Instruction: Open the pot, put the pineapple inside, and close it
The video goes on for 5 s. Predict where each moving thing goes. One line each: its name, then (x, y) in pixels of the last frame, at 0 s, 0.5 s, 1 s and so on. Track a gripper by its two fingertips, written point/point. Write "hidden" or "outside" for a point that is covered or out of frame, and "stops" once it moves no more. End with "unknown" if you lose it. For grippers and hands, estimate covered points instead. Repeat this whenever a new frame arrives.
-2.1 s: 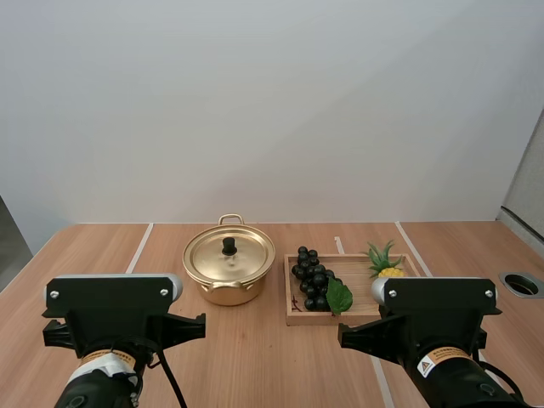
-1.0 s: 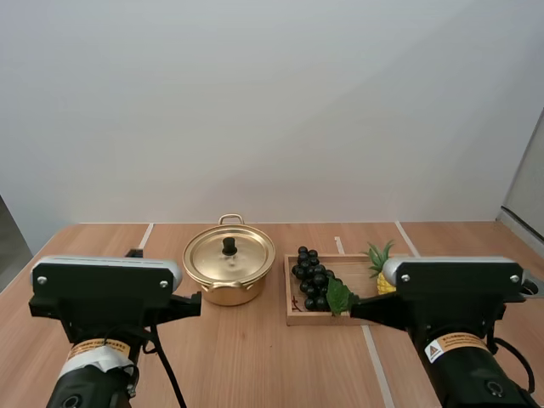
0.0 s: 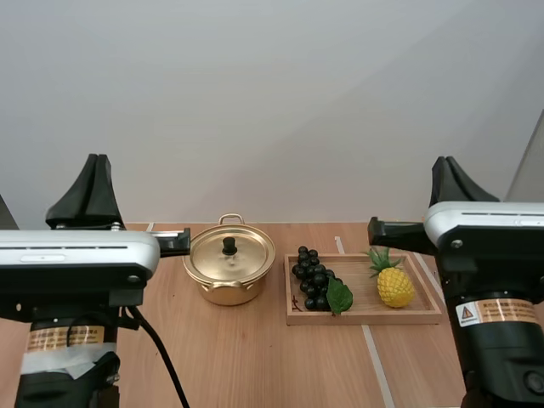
robot's left gripper: (97, 163)/(97, 163) (90, 29)/(90, 29) (117, 1)/(117, 1) (175, 93)/(175, 93) (209, 176)/(209, 176) (210, 211)/(223, 215) (222, 225)/(246, 236) (218, 227)/(241, 242) (221, 232)/(245, 246) (224, 241)/(247, 254) (232, 245)/(242, 251)
robot's right gripper: (445, 164)/(445, 164) (449, 78)/(449, 78) (440, 55)/(440, 55) (427, 125)/(427, 125) (422, 160)/(422, 160) (416, 188)/(416, 188) (414, 232)/(414, 232) (414, 231)/(414, 231) (414, 231)/(414, 231) stops

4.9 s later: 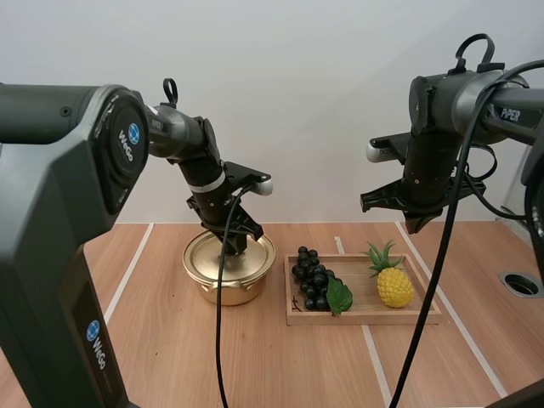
gold pot lid with black knob: (229, 252) (227, 253) (223, 190) (217, 129) (212, 81) (212, 81) (212, 82) (212, 86) (212, 86) (212, 87) (207, 58)
yellow toy pineapple: (391, 279) (391, 279) (391, 279) (391, 279) (391, 279) (391, 279) (391, 279) (391, 279) (390, 279) (393, 276) (398, 246)
robot's left gripper: (232, 246)/(243, 252) (231, 244)/(240, 249) (228, 177)/(238, 183) (218, 74)/(231, 83) (214, 61)/(228, 71) (214, 61)/(228, 71) (214, 62)/(228, 72) (215, 66)/(228, 76) (215, 66)/(228, 76) (215, 68)/(228, 78) (214, 57)/(228, 68)
robot's right gripper: (412, 227)/(412, 227) (411, 223)/(411, 223) (411, 218)/(411, 218) (406, 241)/(406, 241) (382, 251)/(424, 246) (378, 276)/(419, 270) (376, 278)/(416, 273) (373, 299)/(413, 294) (372, 294)/(410, 289) (379, 294)/(414, 290) (380, 266)/(415, 261)

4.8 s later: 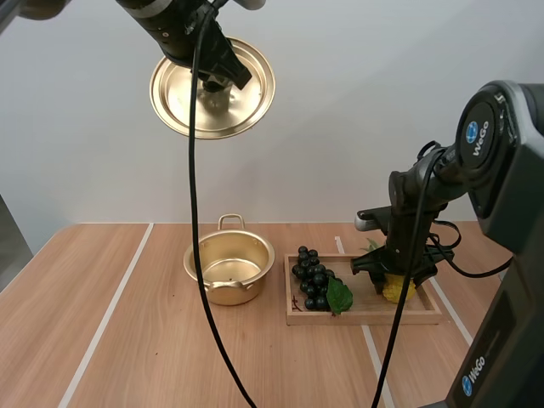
gold pot lid with black knob: (212, 88) (198, 15) hidden hidden hidden hidden hidden hidden hidden hidden hidden
yellow toy pineapple: (394, 274) (402, 204) (342, 164) (265, 182) (241, 212) (231, 242) (231, 255) (233, 263) stops
robot's left gripper: (215, 68)/(228, 79) outside outside outside outside outside outside stops
robot's right gripper: (379, 291)/(413, 286) (387, 214)/(424, 209) (331, 186)/(365, 174) (247, 194)/(277, 177) (225, 239)/(253, 222) (220, 263)/(247, 246) (222, 280)/(248, 263) (225, 284)/(249, 266) (225, 283)/(249, 265) (224, 285)/(251, 264) (218, 254)/(246, 234)

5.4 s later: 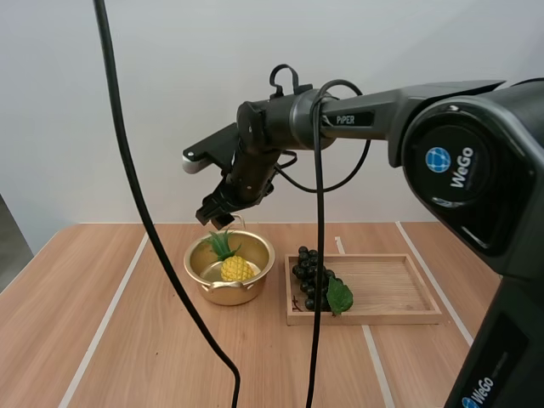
gold pot lid with black knob: hidden hidden hidden hidden hidden (203, 105) (217, 198) (220, 231) (223, 243) (226, 250) (228, 250)
robot's left gripper: outside outside outside outside outside (213, 107)/(227, 114) (220, 189)/(232, 196) (223, 215)/(234, 221) (227, 227)/(238, 233) (229, 235)/(239, 241) (232, 237)/(242, 242)
robot's right gripper: (216, 222)/(246, 201) (265, 148)/(301, 128) (352, 71)/(401, 56) (425, 33)/(429, 32) (425, 57)/(426, 57) (412, 93)/(412, 93) (411, 94)/(411, 94) (403, 121)/(403, 121) stops

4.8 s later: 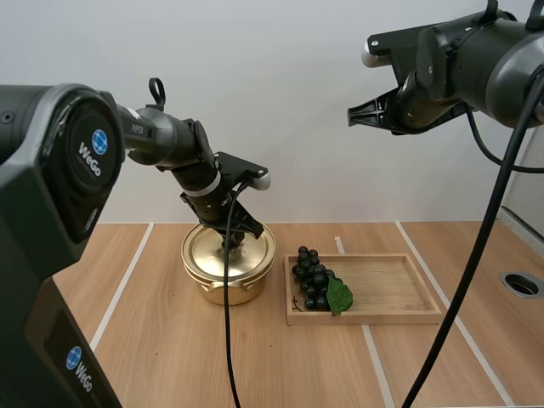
robot's left gripper: (231, 235)/(242, 240) (232, 240)/(242, 246) (232, 240)/(242, 246) (224, 233)/(251, 249) (220, 118)/(252, 139) outside outside (95, 54)/(95, 54) (100, 137)/(100, 137) (127, 189)/(127, 189) (151, 245)/(151, 245)
robot's right gripper: (400, 123)/(400, 123) (400, 123)/(400, 123) (400, 123)/(400, 123) (400, 123)/(400, 123) (397, 133)/(398, 133) (397, 131)/(397, 131) (413, 85)/(413, 85) (457, 23)/(457, 23) outside (412, 141)/(413, 141) (405, 210)/(405, 210)

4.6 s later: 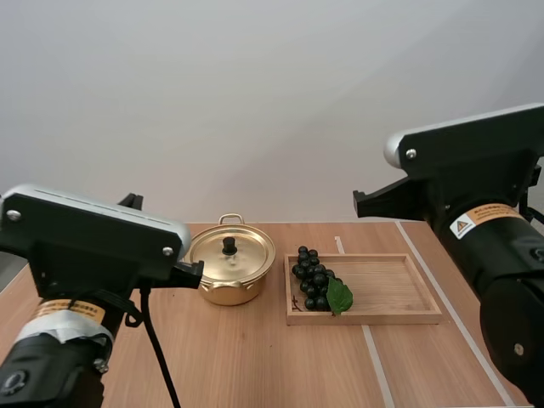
robot's left gripper: (135, 207)/(135, 207) (151, 245)/(151, 245) (156, 260)/(156, 260) (157, 265)/(157, 265) (161, 274)/(161, 274) (161, 274)/(161, 274) (162, 274)/(162, 274) (162, 275)/(162, 275) (163, 282)/(163, 282) (165, 291)/(165, 291) (165, 291)/(165, 291)
robot's right gripper: (410, 155)/(411, 155) (405, 218)/(405, 218) (404, 234)/(404, 234) (395, 274)/(395, 274) (390, 305)/(390, 305) (392, 296)/(392, 296) (386, 302)/(386, 302) stops

